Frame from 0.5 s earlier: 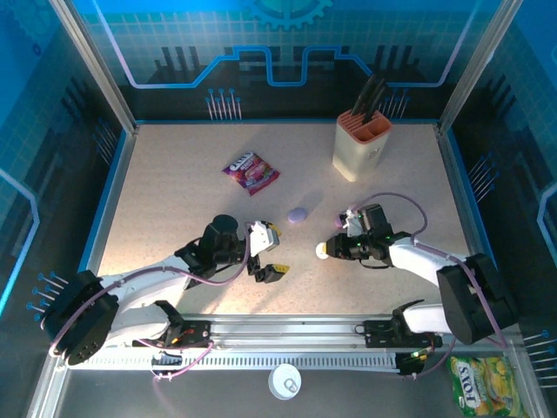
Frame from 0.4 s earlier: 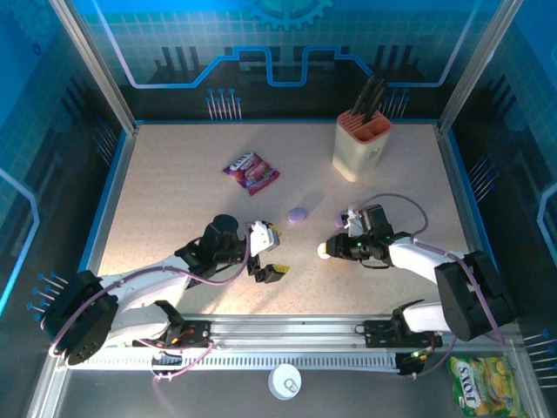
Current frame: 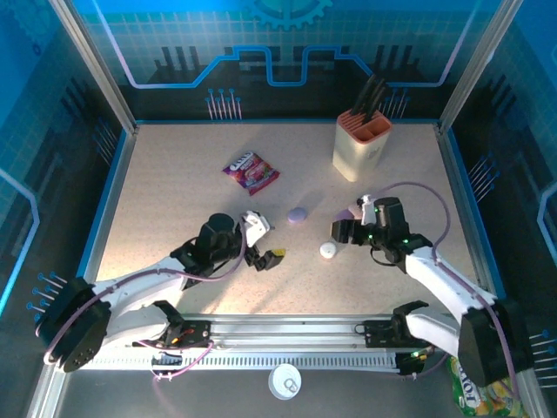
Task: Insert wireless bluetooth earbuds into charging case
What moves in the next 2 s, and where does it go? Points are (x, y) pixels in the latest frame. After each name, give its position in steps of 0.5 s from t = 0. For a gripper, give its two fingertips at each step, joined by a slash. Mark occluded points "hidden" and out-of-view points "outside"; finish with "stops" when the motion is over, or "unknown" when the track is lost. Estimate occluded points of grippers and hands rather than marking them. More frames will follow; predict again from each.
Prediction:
robot's left gripper: (267, 221)/(282, 249) (201, 197)/(230, 209) (187, 197)/(216, 203) (181, 190)/(211, 193) (183, 191)/(212, 194)
robot's right gripper: (336, 221)/(357, 222) (361, 207)/(392, 205) (369, 194)/(400, 194) (363, 192)/(392, 190) (363, 193)/(392, 191)

